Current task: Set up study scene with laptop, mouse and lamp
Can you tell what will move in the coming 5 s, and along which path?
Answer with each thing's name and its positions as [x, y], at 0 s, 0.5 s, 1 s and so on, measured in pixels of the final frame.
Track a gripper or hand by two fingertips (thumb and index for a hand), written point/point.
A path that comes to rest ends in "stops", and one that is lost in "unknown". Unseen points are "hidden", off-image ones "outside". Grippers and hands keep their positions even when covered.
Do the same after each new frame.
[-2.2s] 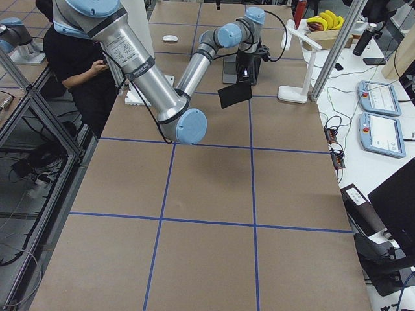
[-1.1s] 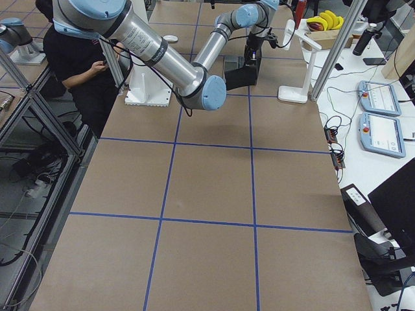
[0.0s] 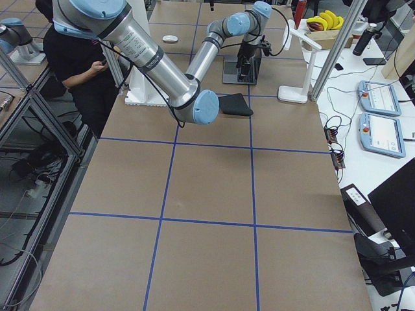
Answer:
robot's left gripper: [210, 5]/[211, 11] [209, 11]/[208, 16] [205, 12]/[204, 17] [195, 16]/[195, 21] [187, 18]/[187, 22] [175, 27]/[175, 32] [170, 28]/[169, 34] [167, 30]/[166, 36] [167, 31]/[165, 37] stops
robot's right gripper: [237, 69]/[240, 79] [239, 70]/[243, 80] [237, 70]/[241, 80] [232, 81]/[239, 91] [228, 84]/[236, 95] stops

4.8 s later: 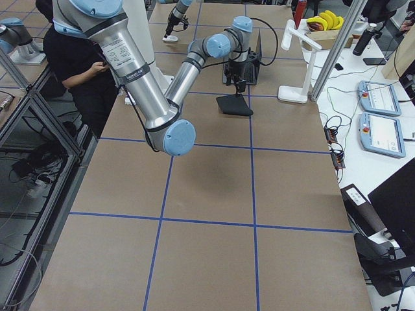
white computer mouse: [170, 39] [170, 39] [170, 39] [170, 39] [170, 39] [170, 39] [170, 39] [171, 39] [172, 39] [174, 38] [179, 37]
robot's left gripper: [165, 32]/[164, 38] [164, 34]/[163, 39] [165, 34]/[164, 40] [166, 35]/[164, 40] [166, 35]/[164, 40] [167, 36]/[165, 40] [167, 36]/[166, 41] [167, 37]/[166, 41] [168, 37]/[167, 41] [170, 37]/[170, 40] [175, 36]/[175, 39]

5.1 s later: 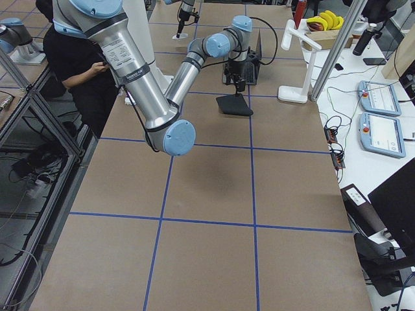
white computer mouse: [180, 36] [189, 43] hidden hidden hidden hidden hidden hidden hidden hidden hidden
human hand on the left: [102, 62]/[108, 66] [99, 62]/[106, 65] [97, 60]/[103, 63] [96, 58]/[99, 60] [94, 56]/[96, 58] [93, 56]/[96, 59] outside outside outside outside outside
robot's left gripper: [177, 36]/[176, 38] [187, 42]/[186, 44] [196, 43]/[196, 46] [206, 46]/[205, 49] [215, 51]/[214, 54] [222, 58]/[222, 62] [228, 68]/[228, 73] [230, 78]/[231, 84] [232, 84]/[233, 90] [229, 90]/[231, 95] [228, 91]/[229, 97]
robot's right gripper: [228, 86]/[237, 96] [229, 86]/[238, 97] [229, 87]/[238, 98] [230, 89]/[239, 99] [234, 92]/[243, 103] [250, 105]/[259, 118] [263, 125]/[271, 140] [264, 131]/[271, 148] stops

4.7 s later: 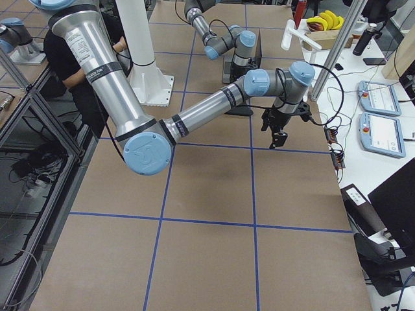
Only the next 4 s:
robot's left gripper: [229, 91]/[230, 96] [227, 91]/[229, 97] [227, 87]/[229, 95] [228, 61]/[227, 68] [238, 21]/[234, 28] outside outside outside outside
robot's right gripper: [263, 131]/[271, 148] [263, 131]/[271, 148] [263, 128]/[271, 145] [249, 137]/[256, 155] [245, 150]/[250, 170] [246, 175]/[250, 196] [241, 192]/[243, 215] [237, 192]/[238, 216] [232, 192]/[233, 216]

